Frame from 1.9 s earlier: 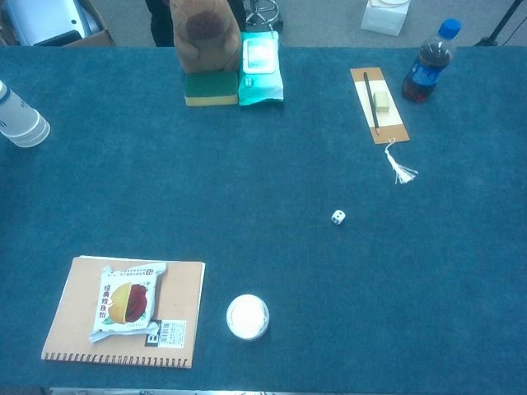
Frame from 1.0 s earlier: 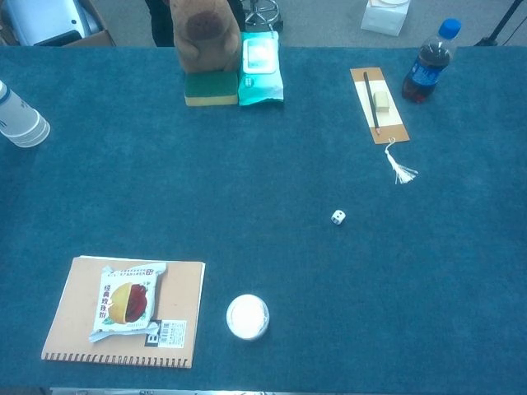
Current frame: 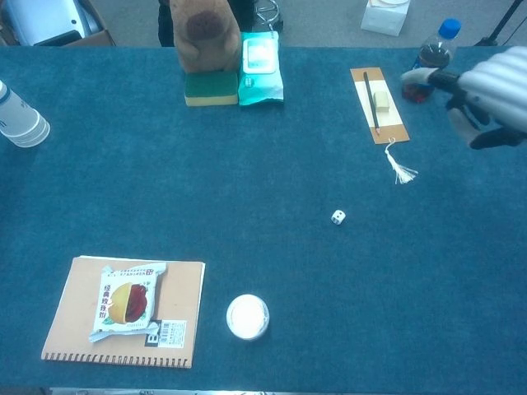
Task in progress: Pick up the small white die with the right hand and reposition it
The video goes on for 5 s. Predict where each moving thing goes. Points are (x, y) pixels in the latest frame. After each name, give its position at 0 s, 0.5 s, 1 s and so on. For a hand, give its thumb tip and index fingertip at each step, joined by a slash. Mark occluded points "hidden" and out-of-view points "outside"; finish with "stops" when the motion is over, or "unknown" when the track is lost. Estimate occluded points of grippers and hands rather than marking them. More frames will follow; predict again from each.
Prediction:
small white die: (338, 217) (338, 217) (338, 217) (338, 217) (338, 217) (338, 217) (338, 217) (339, 217) (339, 216) (341, 213) (345, 207)
right robot hand: (450, 111)/(402, 79) (380, 118)/(330, 105) (357, 142)/(323, 146) (352, 188)/(324, 195) (357, 204)/(332, 212) (356, 210)/(330, 219) (355, 213)/(334, 224) (356, 213)/(337, 226) (355, 211)/(337, 224) (359, 206)/(339, 218) (366, 199)/(346, 211)

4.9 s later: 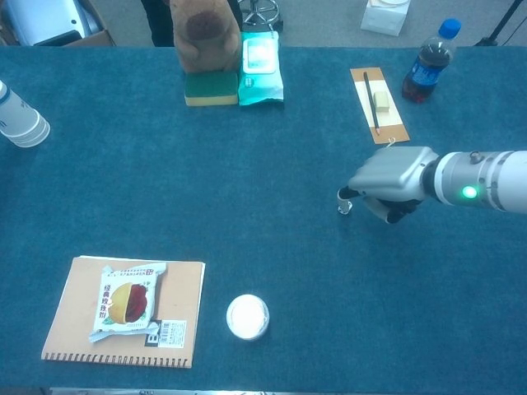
small white die: (345, 207) (345, 207) (345, 207) (345, 207) (344, 207) (338, 203) (332, 199) (331, 198) stops
right robot hand: (365, 199)/(344, 211) (372, 200)/(352, 212) (378, 202)/(358, 215) (379, 204)/(359, 217) (371, 202)/(353, 214) (365, 195)/(345, 207) (360, 187)/(339, 198) (364, 191)/(342, 201) (362, 192)/(342, 204) (359, 191)/(338, 202) (356, 186)/(334, 197)

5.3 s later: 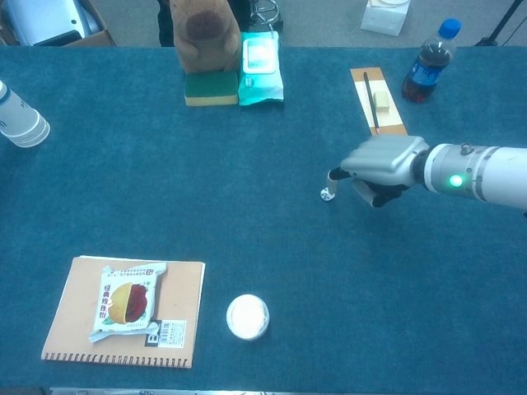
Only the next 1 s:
right robot hand: (353, 182)/(332, 193) (355, 161)/(328, 167) (449, 89)/(402, 76)

